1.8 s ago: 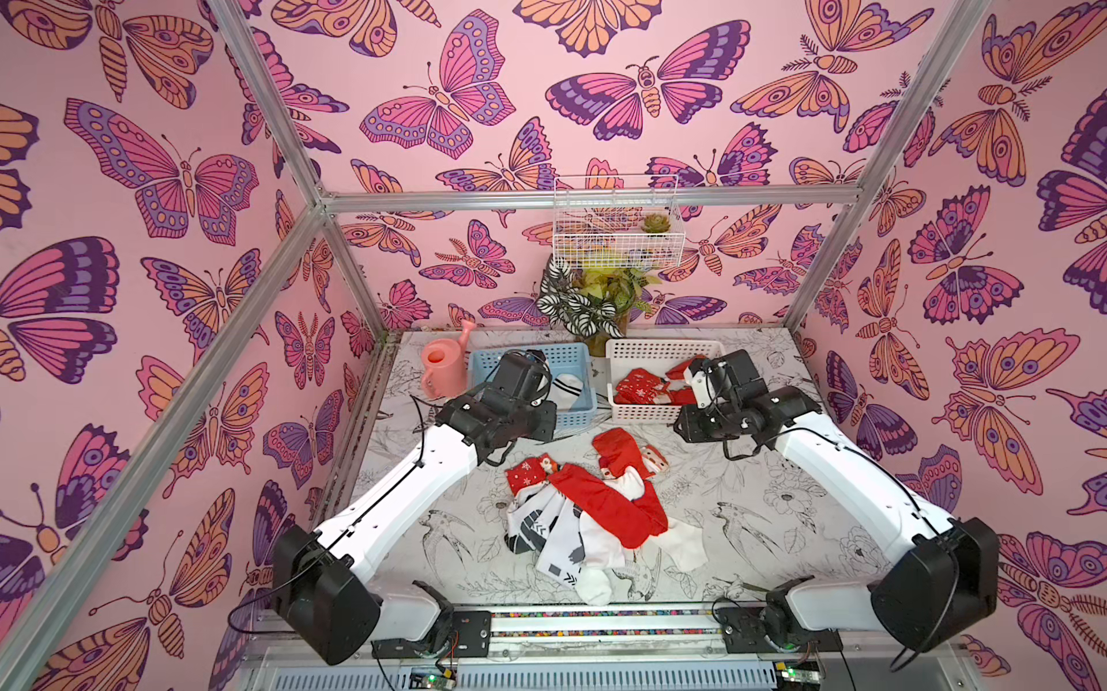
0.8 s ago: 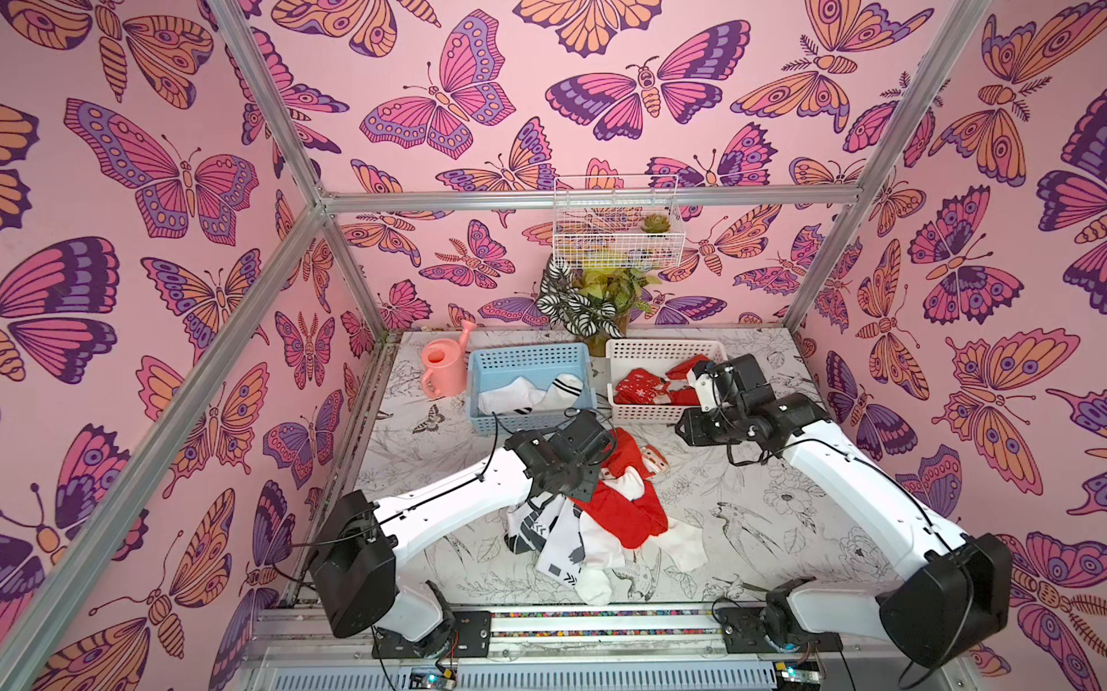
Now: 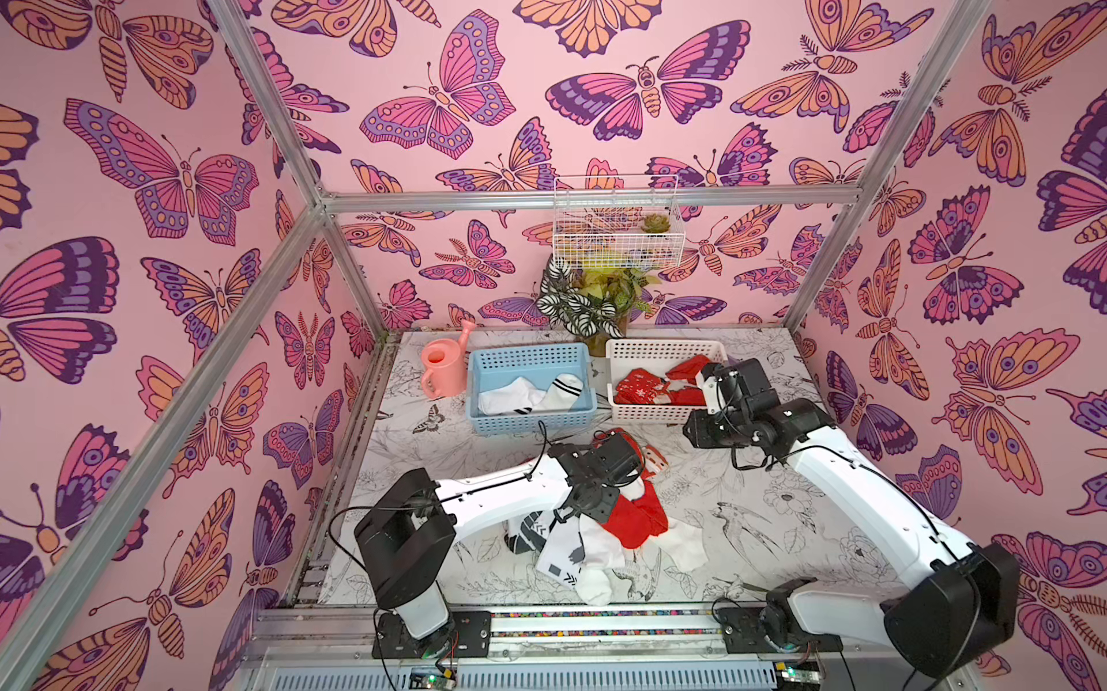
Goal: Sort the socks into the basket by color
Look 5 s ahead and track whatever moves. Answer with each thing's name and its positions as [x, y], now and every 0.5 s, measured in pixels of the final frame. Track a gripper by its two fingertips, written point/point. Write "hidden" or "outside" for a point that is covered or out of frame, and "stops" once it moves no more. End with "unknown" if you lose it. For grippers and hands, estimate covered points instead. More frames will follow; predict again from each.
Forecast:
long red sock: [598, 503] [598, 503] [598, 503] [600, 503] [605, 500] [617, 472] [632, 432] [650, 394] [665, 379] [674, 372] [672, 373]
left gripper: [597, 515]/[612, 496] [598, 516]/[614, 497] [598, 517]/[614, 499] [601, 513]/[609, 503] [602, 507]/[607, 500] [610, 477]/[615, 470] [621, 436]/[626, 429] [637, 396]/[643, 389] [654, 378]/[660, 371] [663, 371]/[668, 365] [662, 373]/[667, 366]

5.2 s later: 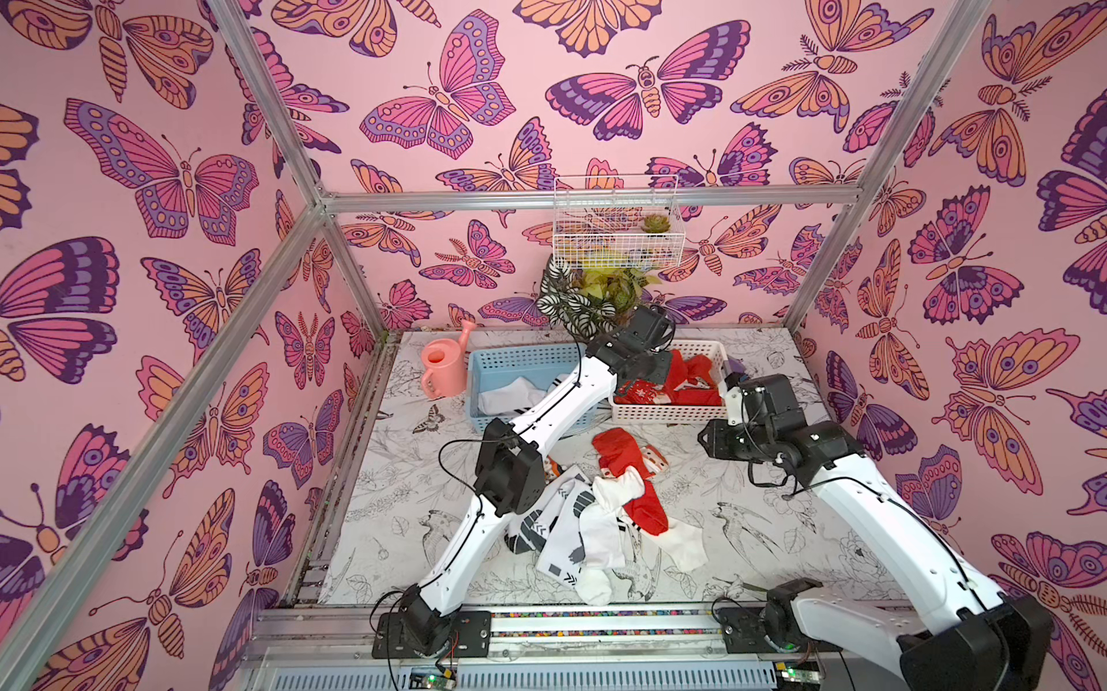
long red sock: [671, 373] [664, 375] [658, 377] [656, 378] [655, 378] [654, 378] [650, 378] stops
left gripper: [661, 373]/[666, 366] [652, 377]/[657, 370] [642, 384]/[651, 367] [638, 385]/[649, 365] [639, 384]/[649, 363] [641, 377]/[651, 356] [633, 385]/[643, 364] [615, 429]/[624, 409] [606, 491]/[618, 472] [607, 500]/[619, 481] [607, 503]/[620, 484]

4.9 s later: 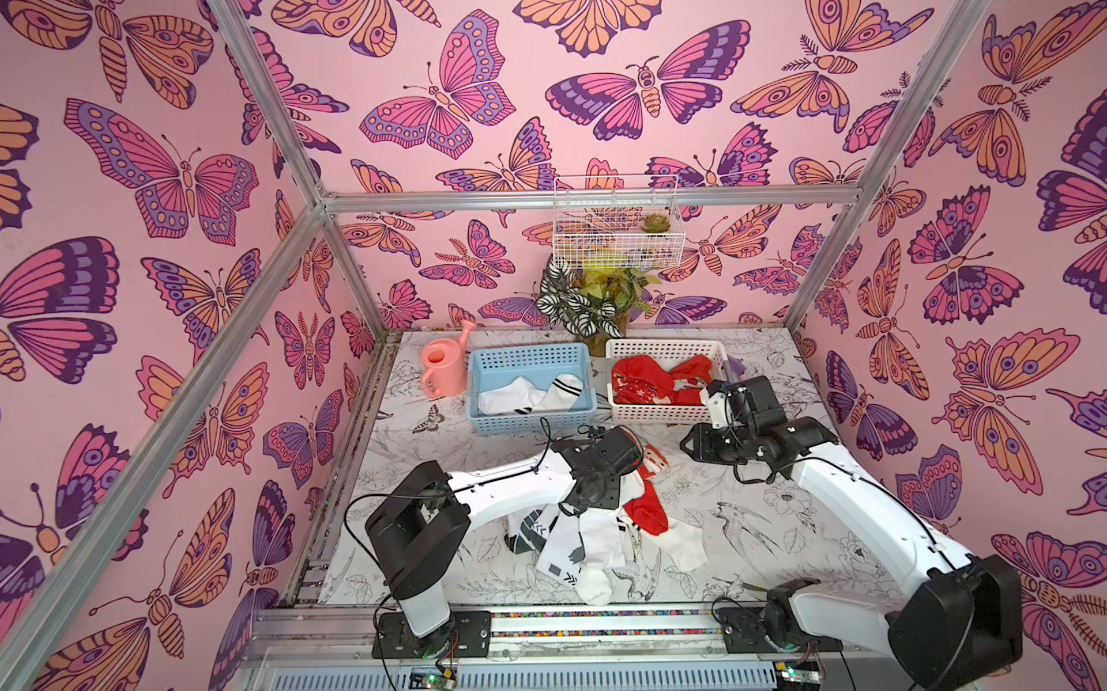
small white sock: [617, 489] [617, 489] [617, 489] [620, 488] [624, 483] [627, 479] hidden hidden hidden [557, 392] [549, 395]
left gripper: [607, 503]/[619, 484] [609, 504]/[621, 485] [612, 500]/[618, 490] [615, 495]/[619, 489] [619, 489]/[623, 484] [622, 483]/[626, 478] [619, 462]/[623, 457] [610, 430]/[613, 425] [588, 387]/[592, 382] [569, 374]/[573, 369] [552, 377]/[555, 372]

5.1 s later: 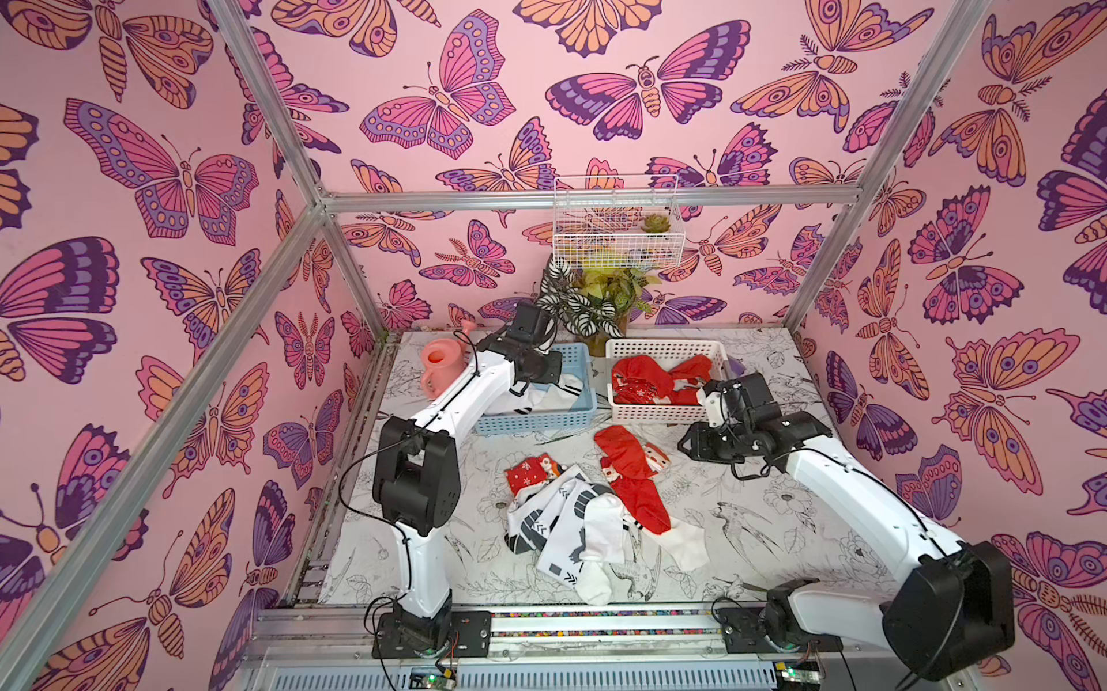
left gripper: [548, 378]/[552, 373] [538, 390]/[541, 385] [533, 397]/[536, 385] [527, 400]/[530, 381] [519, 395]/[521, 375] [515, 395]/[517, 374] stops
right gripper: [678, 451]/[678, 439] [678, 451]/[678, 439] [678, 451]/[678, 439] [672, 454]/[672, 442] [666, 457]/[666, 445] [661, 464]/[662, 451] [655, 477]/[658, 456] [649, 476]/[654, 457] [643, 470]/[647, 460] [642, 462]/[645, 456] [645, 452]/[647, 447]

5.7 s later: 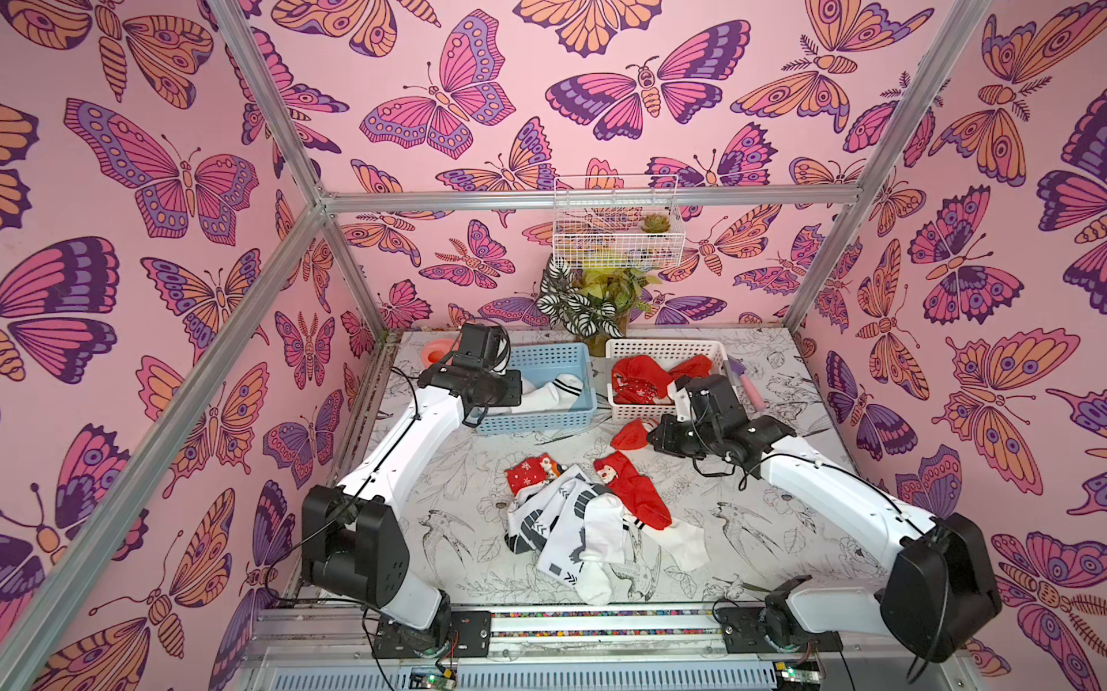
red sock with Santa face: [637, 434] [643, 411] [667, 386] [680, 371] [684, 365] [685, 363] [683, 366] [680, 370] [683, 376] stops
right gripper: [649, 439]/[650, 434] [657, 416]/[659, 411] [680, 392]/[682, 387] [692, 376]/[694, 371] [695, 367]/[697, 362] [694, 365]/[696, 359] [692, 371]/[695, 362] [689, 381]/[694, 367] [695, 390]/[701, 372] stops

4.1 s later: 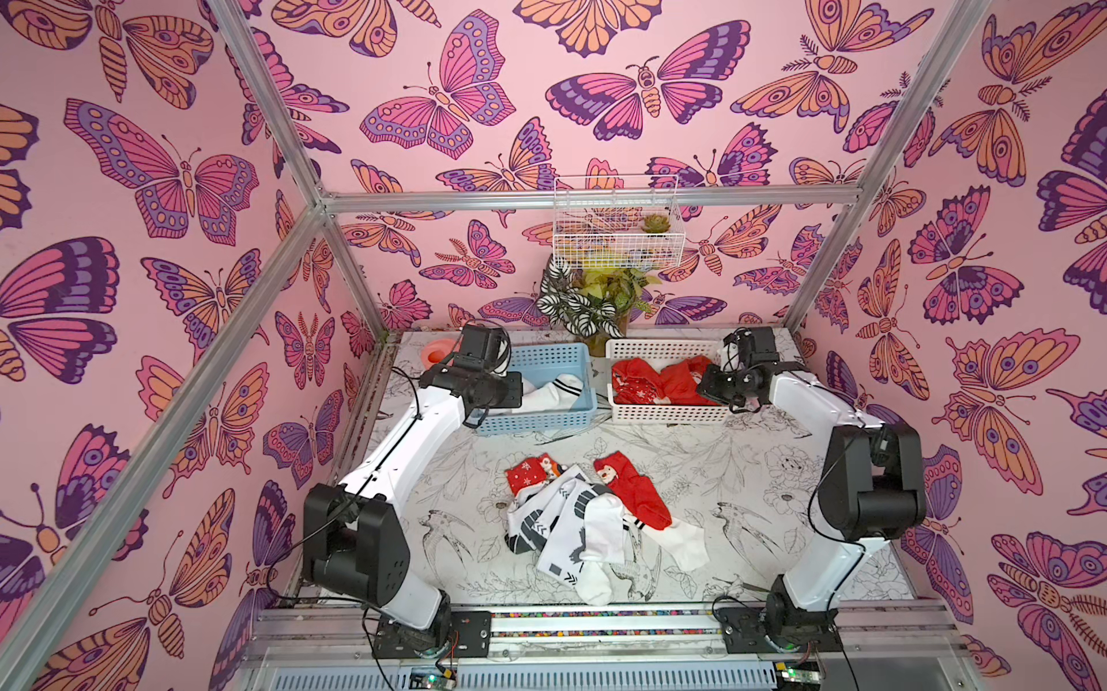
left gripper: [512, 401]/[514, 380] [512, 401]/[514, 380] [512, 401]/[514, 380] [514, 402]/[515, 381] [522, 415]/[524, 394] [538, 465]/[541, 445] [569, 518]/[574, 497] [589, 545]/[594, 524] [593, 553]/[598, 532] stops
right gripper: [697, 392]/[702, 373] [700, 394]/[704, 376] [702, 396]/[706, 378] [700, 399]/[704, 382] [690, 413]/[693, 398] [684, 419]/[686, 406] stops

